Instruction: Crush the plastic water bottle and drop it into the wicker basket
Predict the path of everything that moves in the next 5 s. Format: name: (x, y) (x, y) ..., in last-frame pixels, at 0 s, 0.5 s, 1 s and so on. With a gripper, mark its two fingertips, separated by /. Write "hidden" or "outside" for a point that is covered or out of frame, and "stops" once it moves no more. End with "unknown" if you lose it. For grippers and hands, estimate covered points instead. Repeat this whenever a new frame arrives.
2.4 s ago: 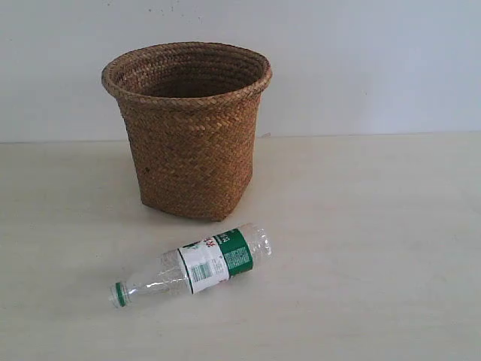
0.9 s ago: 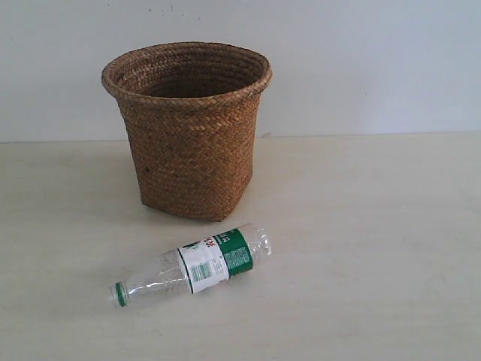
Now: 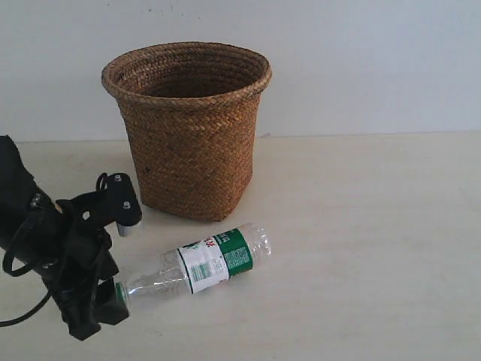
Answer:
clear plastic water bottle: (195, 265) (195, 265) (195, 265) (195, 267) (193, 272) (192, 277) (192, 278) (192, 279) (192, 280) stops
robot's left gripper: (112, 276)/(121, 319) (109, 274)/(117, 316) (115, 276)/(123, 315) (126, 282)/(130, 306) (117, 291)/(118, 317) stops
robot's right gripper: outside outside outside outside outside outside outside outside outside (320, 150)/(320, 150) (264, 195)/(264, 195)

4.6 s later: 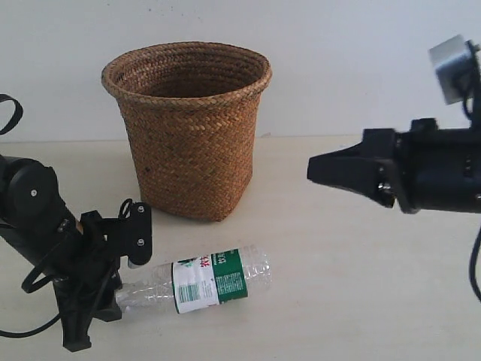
robot's left gripper: (117, 291)/(116, 318) (117, 290)/(116, 318) (118, 289)/(116, 317) (120, 285)/(117, 313) (122, 282)/(119, 310) stops
robot's right gripper: (304, 169)/(304, 169) (253, 203)/(253, 203) (229, 243)/(229, 243) (230, 264)/(230, 264) (227, 273)/(227, 273) (228, 283)/(228, 283) (225, 292)/(225, 292) (226, 285)/(226, 285) (214, 230)/(214, 230) (208, 265)/(208, 265) (205, 281)/(205, 281)

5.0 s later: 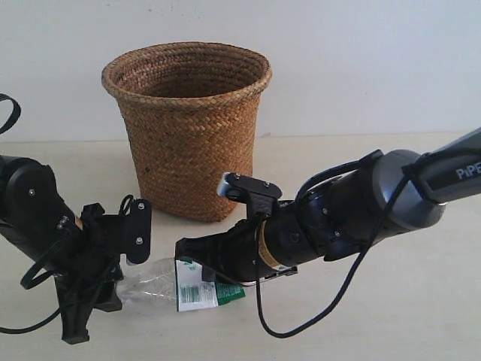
robot's right gripper: (205, 281)/(205, 281) (197, 283)/(197, 283) (303, 173)/(303, 173) (413, 208)/(413, 208) (424, 223)/(424, 223) outside outside outside outside outside outside

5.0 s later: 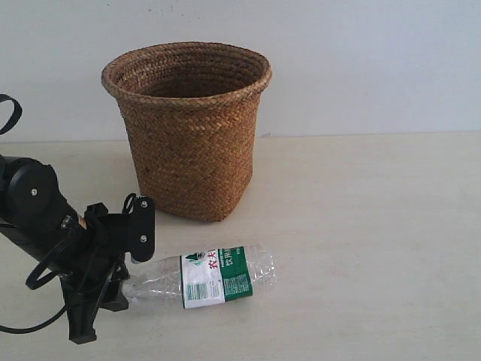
clear plastic water bottle: (198, 280) (198, 279) (198, 279) (198, 279) (199, 278) (199, 261) (200, 240) (167, 165) (173, 139) (181, 140) (189, 160)
robot's left gripper: (125, 280)/(123, 307) (125, 280)/(124, 307) (125, 280)/(124, 307) (126, 280)/(124, 307) (126, 280)/(124, 307) (131, 269)/(132, 295) (123, 259)/(121, 292) (20, 67)/(27, 106) (76, 235)/(69, 267) (76, 56)/(84, 89) (90, 170)/(92, 200)

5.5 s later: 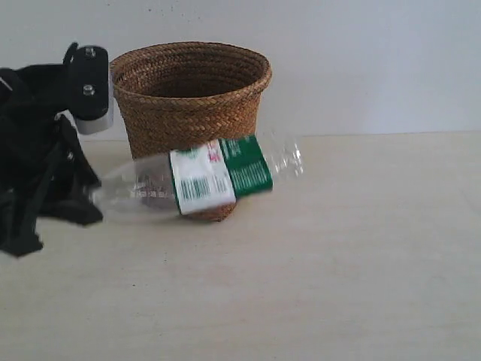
clear plastic water bottle: (197, 179) (181, 119) hidden hidden hidden hidden hidden hidden hidden hidden hidden
robot's left gripper: (92, 178)/(93, 209) outside/(104, 8) outside/(57, 39) (67, 63)/(126, 103) (85, 156)/(89, 157) (28, 145)/(31, 146) outside outside outside outside outside

